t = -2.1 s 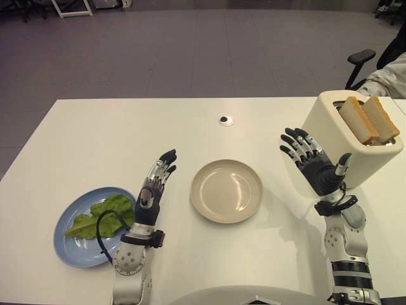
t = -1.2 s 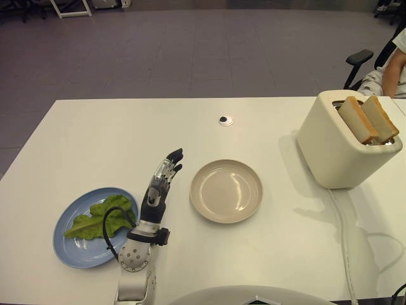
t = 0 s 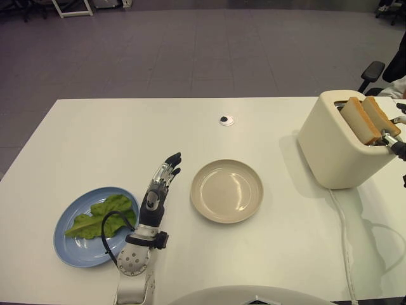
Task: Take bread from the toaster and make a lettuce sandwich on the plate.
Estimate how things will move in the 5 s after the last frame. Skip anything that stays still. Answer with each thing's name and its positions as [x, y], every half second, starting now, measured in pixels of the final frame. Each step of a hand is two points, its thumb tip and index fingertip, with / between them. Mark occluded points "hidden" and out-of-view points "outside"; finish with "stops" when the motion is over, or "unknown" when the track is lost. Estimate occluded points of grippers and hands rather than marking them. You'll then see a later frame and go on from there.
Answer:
white bread slice: [376, 124] [398, 75] [276, 128] [227, 177] [229, 183] [228, 189] stops
green lettuce leaf: [103, 218] [103, 218] [103, 218] [103, 218] [103, 218] [103, 218] [103, 218] [104, 218] [104, 218] [110, 216] [141, 206]
left robot hand: [150, 205]/[180, 153] [153, 203]/[181, 152] [155, 199]/[184, 149] [157, 197]/[186, 148] [158, 199]/[188, 149] [163, 200]/[184, 146] [128, 219]/[120, 178] [95, 231]/[78, 203] [85, 229]/[76, 205] [84, 223]/[81, 204] [115, 204]/[112, 186]
right robot hand: [383, 132]/[391, 121] outside [288, 119]/[290, 98] [227, 175]/[222, 163] [228, 199]/[215, 175] [252, 204]/[226, 162] [283, 182]/[249, 143] [291, 181]/[256, 144] [293, 181]/[258, 143] [294, 180]/[260, 142] [297, 175]/[265, 138]

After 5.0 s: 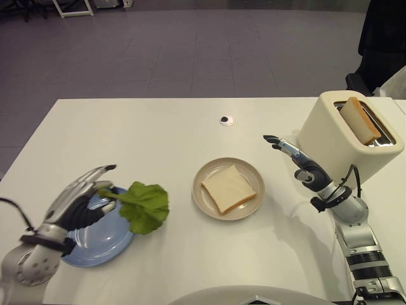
white bread slice: [356, 125] [356, 125] [356, 125] [356, 125] [356, 125] [356, 125] [357, 124] [340, 132] [296, 154] [252, 176] [232, 182]
green lettuce leaf: [141, 206] [197, 185] [225, 184] [230, 186] stops
left robot hand: [115, 204]/[112, 186] [176, 179]/[176, 163] [208, 175]/[209, 161] [213, 171]/[212, 153] [205, 170]/[211, 138] [198, 184]/[216, 141] [203, 187]/[219, 145] [199, 188]/[214, 146] [183, 185]/[200, 139] [167, 183]/[185, 133] [161, 183]/[181, 132]
right robot hand: [297, 175]/[265, 138] [295, 170]/[264, 135] [292, 170]/[262, 136] [291, 170]/[261, 134] [322, 147]/[307, 108] [360, 122]/[372, 89] [354, 134]/[368, 112] [342, 138]/[350, 120] [301, 153]/[304, 137] [260, 169]/[257, 153] [240, 173]/[234, 156]

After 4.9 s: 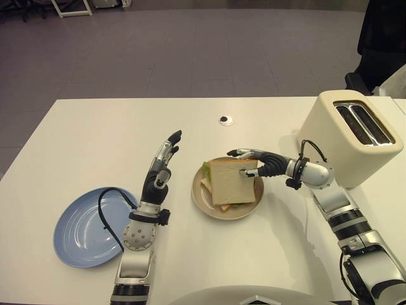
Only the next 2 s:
white bread slice: [228, 187] [226, 188] [227, 188] [226, 173] [223, 158]
white bread slice: [233, 182] [230, 186] [231, 186] [229, 170] [226, 154]
green lettuce leaf: [230, 183] [230, 184] [231, 184] [229, 168] [225, 154]
beige plate: [228, 188] [228, 188] [228, 188] [226, 172] [223, 157]
left robot hand: [161, 182]/[181, 132] [161, 185]/[182, 132] [212, 244]/[211, 224] [213, 217]/[215, 203] [211, 199]/[214, 189]
right robot hand: [241, 172]/[236, 157] [237, 177]/[225, 151] [287, 229]/[264, 200] [254, 214]/[245, 198] [240, 200]/[237, 190]

